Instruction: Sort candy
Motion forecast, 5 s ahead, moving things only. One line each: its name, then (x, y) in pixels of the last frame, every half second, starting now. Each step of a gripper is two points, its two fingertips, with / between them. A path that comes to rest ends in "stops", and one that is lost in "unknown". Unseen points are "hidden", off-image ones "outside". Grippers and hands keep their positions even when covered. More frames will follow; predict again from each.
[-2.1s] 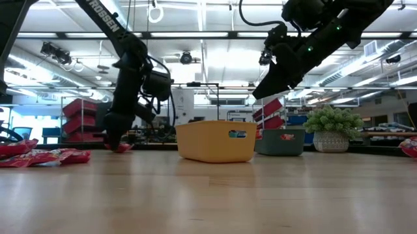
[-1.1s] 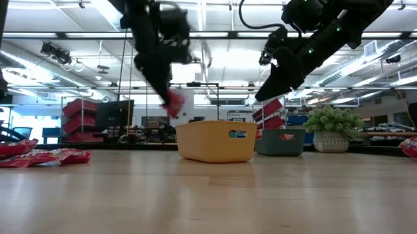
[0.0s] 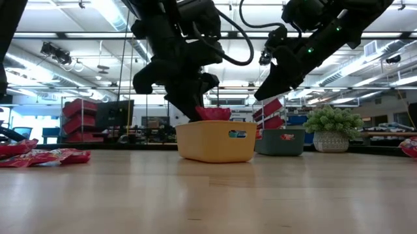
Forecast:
red candy packet: (16, 148) (16, 148) (16, 148) (17, 147) (19, 146) (22, 146) (95, 127) (186, 103) (220, 116) (225, 127) hidden
robot's left gripper: (203, 126)/(203, 126) (205, 123)/(199, 127) (149, 110)/(149, 110) (72, 127)/(73, 128) (54, 146)/(59, 148) (55, 157)/(57, 158) (125, 126)/(125, 126) (204, 74)/(204, 74) (218, 111)/(218, 111) (219, 122)/(215, 123) (204, 118)/(201, 118)

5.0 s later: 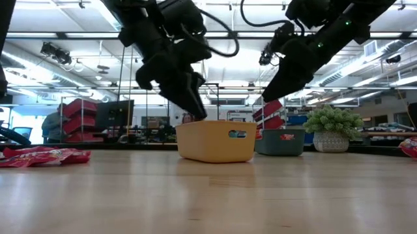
red candy packet: (410, 147) (410, 147) (411, 148) (411, 148) (412, 149) (343, 135) (256, 116) (215, 130) (229, 136) stops
robot's left gripper: (204, 118)/(201, 118) (202, 88)/(202, 87) (191, 43)/(191, 43) (189, 53)/(189, 53) (188, 60)/(188, 60) (187, 62)/(187, 62) (188, 49)/(188, 49) (188, 49)/(188, 49) (188, 54)/(188, 54) (187, 59)/(187, 59) (186, 62)/(186, 62)
robot's right gripper: (264, 97)/(266, 100) (306, 107)/(306, 109) (397, 126)/(393, 124) (406, 138)/(400, 134) outside (344, 121)/(344, 121) (235, 84)/(235, 84) (212, 125)/(212, 125) (201, 132)/(205, 134) (225, 103)/(227, 107) (368, 94)/(365, 99)

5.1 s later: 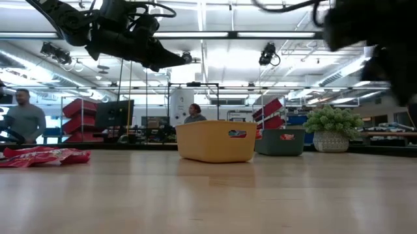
red candy packet: hidden hidden hidden hidden (271, 101) (221, 109) (220, 135) (221, 135) (221, 135) (218, 135) (211, 135)
yellow plastic basket: (216, 141) (216, 141) (216, 141) (216, 141) (216, 141) (216, 141) (208, 141) (207, 141) (207, 141) (205, 141) (200, 141)
robot's left gripper: (186, 62)/(186, 62) (186, 64)/(186, 64) (185, 66)/(185, 66) (185, 65)/(185, 65) (186, 62)/(186, 62) (186, 63)/(186, 63) (184, 68)/(184, 68) (184, 68)/(184, 68) (185, 68)/(185, 68) (184, 72)/(184, 72) (178, 75)/(178, 75)
robot's right gripper: outside/(412, 101) outside outside outside (265, 97)/(265, 97) (215, 104)/(215, 104) (207, 137)/(208, 137) (202, 113)/(206, 116) (229, 123)/(229, 123) (206, 138)/(206, 138) (203, 103)/(203, 104)

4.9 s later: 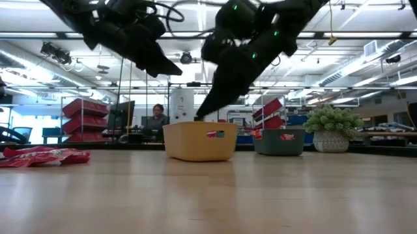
red candy packet: (35, 158) (35, 158) (35, 158) (35, 158) (36, 159) (54, 143) (105, 125) (179, 114) (190, 123) stops
robot's left gripper: (182, 74)/(182, 74) (142, 72)/(142, 72) (66, 96)/(66, 96) (59, 127)/(56, 121) (58, 152)/(54, 152) (58, 161)/(57, 160) (152, 90)/(152, 89) (195, 99)/(195, 99) (192, 129)/(191, 129) (199, 116)/(192, 118) (176, 117)/(166, 120)
robot's right gripper: (199, 115)/(199, 115) (227, 85)/(227, 85) (234, 76)/(234, 76) (234, 78)/(234, 78) (234, 78)/(234, 78) (234, 78)/(234, 78) (234, 78)/(234, 78) (234, 80)/(234, 80) (235, 81)/(235, 81) stops

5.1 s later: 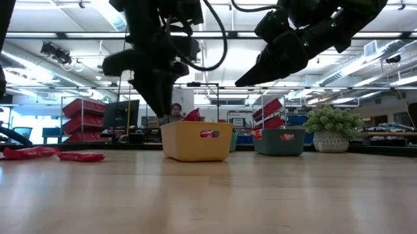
red candy packet: (29, 153) (29, 153) (29, 153) (29, 153) (29, 153) (18, 152) (32, 148) (100, 138) (168, 128) hidden hidden
red candy bar: (81, 157) (81, 157) (81, 157) (81, 157) (78, 156) (73, 156) stops
robot's left gripper: (167, 115)/(161, 117) (101, 104)/(100, 104) (19, 121)/(19, 121) outside outside outside (9, 130)/(8, 130) (136, 102)/(136, 102) (178, 122)/(178, 122) (175, 130)/(173, 131) (169, 103)/(167, 103)

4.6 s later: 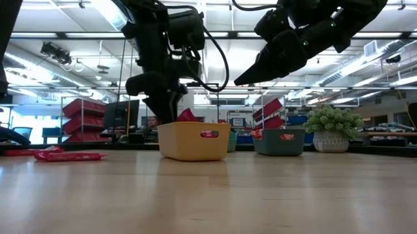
red Skittles packet: hidden hidden hidden hidden hidden hidden hidden hidden hidden (146, 108) (183, 114)
robot's left gripper: (174, 130)/(171, 131) (159, 102)/(157, 102) (126, 74)/(126, 74) (27, 66)/(27, 66) outside outside outside outside (28, 128)/(28, 128) (172, 94)/(172, 94) (193, 113)/(193, 113)
robot's right gripper: (236, 83)/(236, 83) (236, 83)/(236, 83) (230, 69)/(230, 69) (208, 69)/(208, 69) (210, 56)/(210, 56) (215, 49)/(215, 49) (217, 47)/(217, 47) (217, 48)/(217, 48) (222, 51)/(222, 51) (248, 55)/(248, 55) (258, 69)/(258, 69)

